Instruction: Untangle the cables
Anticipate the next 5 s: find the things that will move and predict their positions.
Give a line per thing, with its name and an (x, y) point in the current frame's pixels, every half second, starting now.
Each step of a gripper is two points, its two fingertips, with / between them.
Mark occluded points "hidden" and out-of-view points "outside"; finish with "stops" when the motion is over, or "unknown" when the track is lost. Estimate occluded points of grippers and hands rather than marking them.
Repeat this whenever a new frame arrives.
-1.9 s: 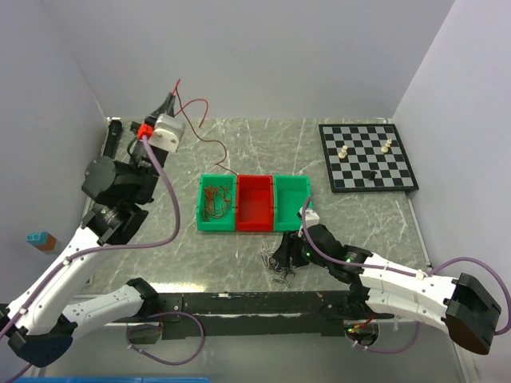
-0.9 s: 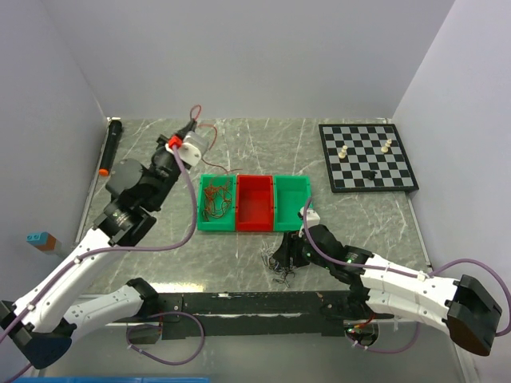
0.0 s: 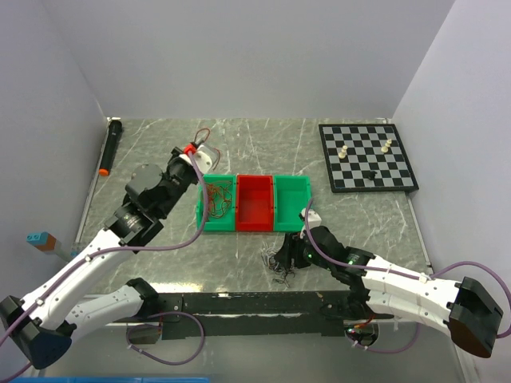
red cable: (209, 152) (214, 165) (214, 171) (214, 177) (217, 182) (222, 181) (223, 180) (223, 180) (223, 180) (222, 181) (220, 184)
robot's left gripper: (204, 143)/(204, 143) (211, 151)/(211, 151) (219, 170)/(219, 170) (222, 183)/(222, 183) (223, 192)/(225, 195) (214, 194)/(221, 202) (210, 158)/(231, 176) (221, 195)/(228, 210) (222, 195)/(227, 205) (220, 191)/(223, 196) (219, 204)/(219, 204)

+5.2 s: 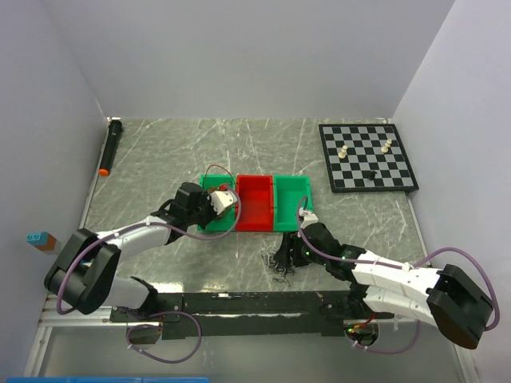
red cable: (219, 186) (217, 191) (217, 200) (216, 204) stops
robot's left gripper: (216, 212)/(216, 212) (213, 203)/(221, 216) (216, 169)/(227, 181) (218, 163)/(226, 181) (224, 168)/(225, 178) (225, 177)/(225, 178) (223, 197)/(223, 198) (207, 186)/(207, 186) (200, 193)/(200, 193) (202, 195)/(202, 195) (205, 193)/(206, 193)

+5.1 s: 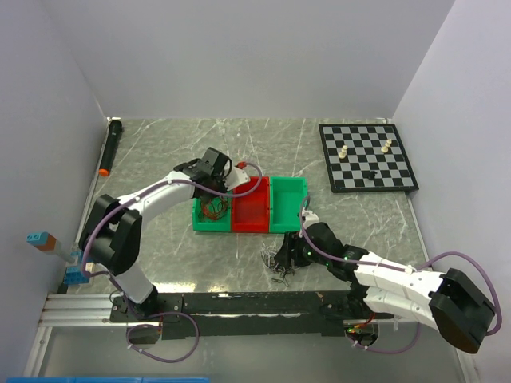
long white cable: (273, 262) (273, 262) (273, 262) (274, 262) (276, 262) (276, 262) (276, 262) (276, 262) (271, 264) (259, 263) (255, 263)
short white cable: (273, 262) (273, 262) (273, 262) (274, 262) (276, 262) (276, 262) (276, 262) (276, 262) (272, 264) (261, 264) (257, 264)
black cable: (280, 267) (280, 267) (280, 267) (280, 267) (280, 267) (280, 267) (280, 267) (280, 267) (275, 266) (261, 265) (258, 265)
robot's left gripper: (207, 194)/(207, 194) (210, 196)/(214, 202) (201, 165)/(215, 184) (238, 203)/(241, 233) (269, 233)/(266, 257) (277, 245)/(274, 260) (278, 242)/(274, 258) (280, 240)/(275, 252) (269, 249)/(269, 249) (245, 254)/(245, 254) (246, 254)/(246, 254)
robot's right gripper: (275, 257)/(289, 255) (276, 256)/(290, 254) (278, 257)/(292, 255) (281, 252)/(288, 250) (293, 251)/(301, 250) (297, 248)/(304, 248) (296, 249)/(303, 249) (294, 249)/(301, 249) (293, 258)/(300, 257) (284, 266)/(292, 264) (267, 274)/(273, 271)

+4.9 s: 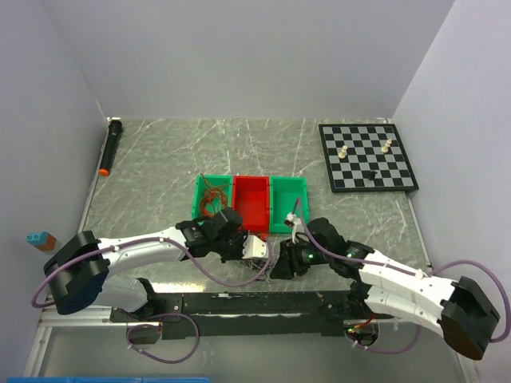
long white cable: (255, 263) (254, 262) (254, 259) (264, 251) (266, 236) (254, 210) (217, 196) (216, 202) (227, 221) (240, 248) (229, 244)
short white cable: (257, 264) (256, 263) (255, 261) (266, 252) (270, 239) (265, 220) (244, 229) (250, 238) (255, 245) (262, 251) (262, 251)
black cable: (259, 266) (257, 264) (257, 262) (270, 256) (280, 251) (289, 250) (291, 248) (291, 248) (293, 249) stops
robot's left gripper: (245, 254)/(245, 254) (247, 252)/(247, 252) (248, 253)/(248, 253) (243, 250)/(243, 250) (233, 216)/(233, 216) (206, 128)/(206, 128) outside outside (212, 150)/(212, 150) (203, 227)/(203, 227) (154, 241)/(154, 241)
robot's right gripper: (270, 275)/(277, 272) (264, 269)/(270, 267) (270, 259)/(270, 259) (286, 254)/(286, 254) (293, 260)/(293, 260) (299, 260)/(299, 260) (304, 262)/(304, 262) (304, 262)/(304, 262) (306, 259)/(306, 259) (313, 260)/(313, 260) (314, 256)/(314, 256)

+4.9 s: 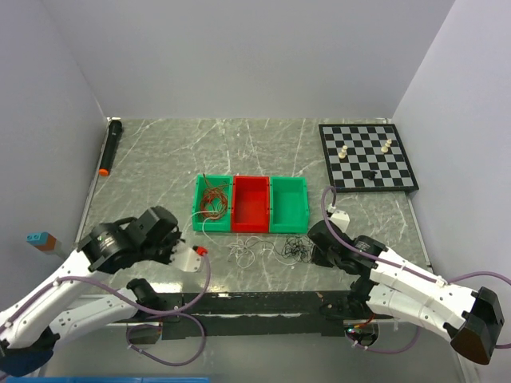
long white cable: (228, 243) (233, 250) (228, 254) (228, 254) (228, 254) (228, 247) (217, 229) (199, 202) (197, 197) (213, 212) (214, 214)
short white cable: (262, 251) (262, 251) (262, 251) (264, 251) (265, 251) (264, 247) (251, 234) (227, 216) (219, 213) (226, 225) (223, 225)
robot's left gripper: (163, 239)/(163, 239) (140, 223)/(147, 254) (205, 210)/(204, 241) (228, 241)/(223, 262) (224, 249)/(222, 259) (223, 243)/(223, 243) (214, 208)/(214, 208) (166, 163)/(166, 163) (186, 180)/(186, 180) (203, 201)/(203, 201) (207, 201)/(207, 201)
robot's right gripper: (314, 256)/(314, 256) (313, 255)/(313, 255) (309, 255)/(309, 255) (309, 255)/(309, 255) (310, 256)/(310, 256) (315, 257)/(315, 257) (324, 259)/(324, 259) (322, 262)/(322, 262) (303, 229)/(310, 230) (268, 232)/(283, 220) (235, 248)/(244, 227)

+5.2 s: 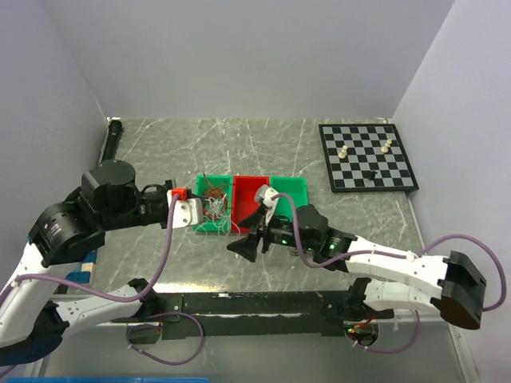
long white cable: (212, 213) (214, 209) (214, 206) (215, 202) (202, 178) (118, 102) (173, 124) (223, 158) (251, 166) (275, 169) (267, 149)
short white cable: (221, 224) (222, 220) (227, 217) (242, 218) (255, 220) (268, 245) (278, 235) (281, 215) (292, 211) (305, 211) (307, 213)
black cable: (304, 248) hidden hidden (309, 249) (309, 249) (309, 249) (308, 250) (294, 250) (290, 252) stops
robot's left gripper: (208, 200)/(208, 200) (207, 198)/(207, 198) (207, 198)/(207, 198) (203, 193)/(203, 193) (187, 156)/(187, 156) (101, 62)/(101, 62) (165, 118)/(165, 118) (210, 152)/(210, 152) (258, 160)/(258, 160) (267, 157)/(267, 157) (266, 130)/(266, 130)
robot's right gripper: (227, 245)/(237, 225) (218, 228)/(229, 212) (219, 214)/(235, 199) (244, 214)/(244, 214) (269, 242)/(269, 242) (283, 264)/(283, 264) (275, 252)/(275, 252) (271, 227)/(271, 227) (283, 215)/(283, 215) (291, 221)/(291, 221) (294, 224)/(294, 224)

